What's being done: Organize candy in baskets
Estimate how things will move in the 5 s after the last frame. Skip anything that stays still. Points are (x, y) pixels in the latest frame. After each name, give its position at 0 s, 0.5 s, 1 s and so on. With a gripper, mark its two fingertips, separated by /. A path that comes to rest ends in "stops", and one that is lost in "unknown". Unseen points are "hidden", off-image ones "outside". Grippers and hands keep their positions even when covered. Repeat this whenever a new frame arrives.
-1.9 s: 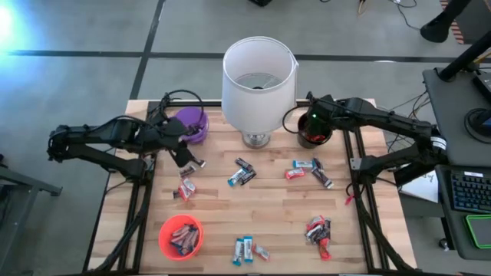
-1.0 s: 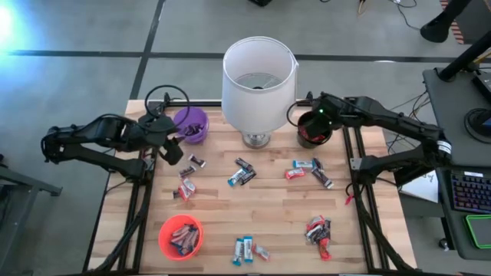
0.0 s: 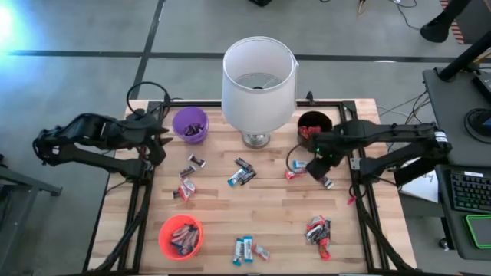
robot's right gripper: (318, 170)/(322, 167) (322, 183)/(328, 176) (321, 183)/(328, 177) (322, 183)/(328, 177) (325, 180)/(325, 180) (320, 179)/(321, 179) (318, 179)/(318, 179) (316, 182)/(316, 182) (313, 183)/(317, 181) (308, 183)/(313, 181) (305, 185)/(311, 182)

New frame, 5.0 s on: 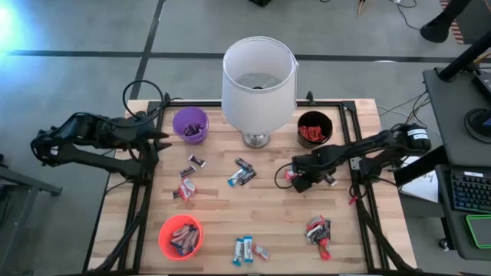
dark brown candy bar: hidden hidden hidden hidden (256, 174) (239, 165) (231, 159) (229, 156) (228, 156) (228, 156) (219, 153)
robot's left gripper: (170, 137)/(172, 144) (170, 137)/(172, 144) (170, 138)/(173, 144) (177, 144)/(178, 154) (188, 147)/(187, 156) (205, 148)/(205, 155) (218, 149)/(218, 156) (225, 152)/(224, 160) (232, 152)/(231, 160) (233, 154)/(232, 157) (231, 156)/(231, 156)
robot's right gripper: (305, 185)/(311, 182) (309, 184)/(309, 184) (312, 184)/(312, 184) (291, 185)/(291, 185) (255, 183)/(255, 183) (240, 173)/(241, 172) (235, 169)/(235, 168) (232, 164)/(232, 164) stops

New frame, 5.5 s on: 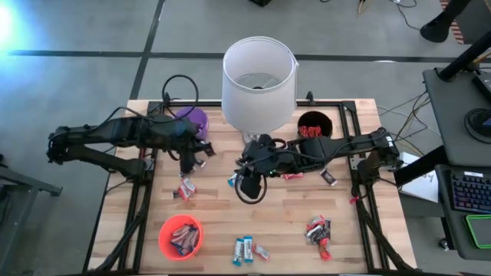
dark brown candy bar: (208, 149) (192, 126) (188, 128) (190, 128) stops
robot's left gripper: (211, 145)/(211, 145) (191, 121)/(191, 121) (183, 106)/(183, 107) (185, 108)/(188, 111) (196, 123)/(197, 128) (194, 125)/(195, 131) (194, 124)/(195, 130) (197, 121)/(198, 127) stops
robot's right gripper: (236, 170)/(240, 162) (252, 174)/(256, 168) (259, 177)/(264, 171) (259, 177)/(264, 170) (254, 181)/(258, 172) (253, 182)/(257, 175) (252, 181)/(255, 174) (250, 180)/(251, 172) (251, 182)/(250, 174) (246, 183)/(246, 175) (248, 179)/(248, 171)

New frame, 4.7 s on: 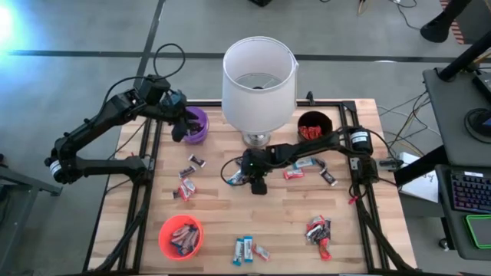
dark brown candy bar: (248, 177) (248, 177) (247, 176) (240, 171) (232, 166) (225, 161) (216, 156) (214, 165) (212, 162) (209, 159) (207, 156)
robot's left gripper: (198, 119)/(199, 125) (198, 119)/(200, 125) (198, 120)/(200, 125) (199, 122)/(200, 127) (200, 127)/(200, 132) (201, 134)/(199, 141) (202, 137)/(199, 144) (203, 142)/(199, 150) (204, 150)/(199, 158) (207, 155)/(200, 163) (210, 155)/(204, 164)
robot's right gripper: (247, 181)/(247, 173) (249, 177)/(249, 172) (250, 178)/(250, 178) (252, 179)/(252, 179) (237, 174)/(237, 174) (223, 156)/(223, 156) (219, 154)/(219, 154) (217, 165)/(217, 165) (213, 159)/(213, 159) stops

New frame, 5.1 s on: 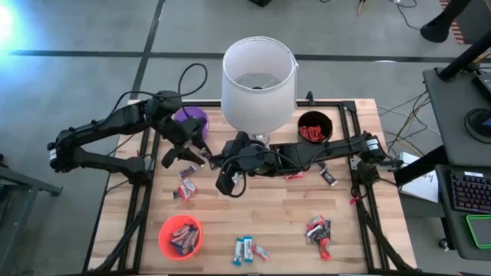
dark brown candy bar: (207, 156) (206, 156) (203, 151) (197, 134) (191, 120) (190, 122) (193, 127) stops
robot's left gripper: (211, 156)/(205, 163) (209, 159)/(209, 160) (202, 150)/(202, 150) (198, 135)/(198, 135) (191, 117)/(191, 118) (190, 115)/(190, 115) (186, 114)/(189, 120) (185, 120)/(188, 127) (183, 122)/(185, 130) stops
robot's right gripper: (211, 157)/(211, 157) (210, 158)/(210, 158) (212, 172)/(214, 166) (238, 184)/(240, 177) (261, 180)/(264, 173) (269, 179)/(272, 173) (269, 180)/(271, 174) (266, 211)/(268, 204) (264, 232)/(267, 226) (265, 247)/(267, 241) (264, 254)/(265, 248)

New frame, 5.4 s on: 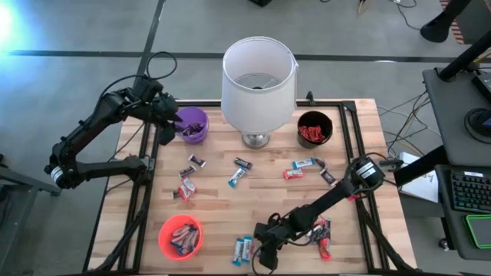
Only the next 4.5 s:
red candy bar: (261, 251) hidden hidden hidden hidden hidden (314, 136) stops
robot's right gripper: (260, 257)/(261, 251) (263, 252)/(263, 252) (274, 232)/(274, 232) (297, 178)/(297, 178) (314, 138)/(314, 138) (322, 125)/(322, 125) (319, 123)/(319, 123) (318, 124)/(319, 124) (321, 121)/(322, 121) (319, 127)/(319, 127)

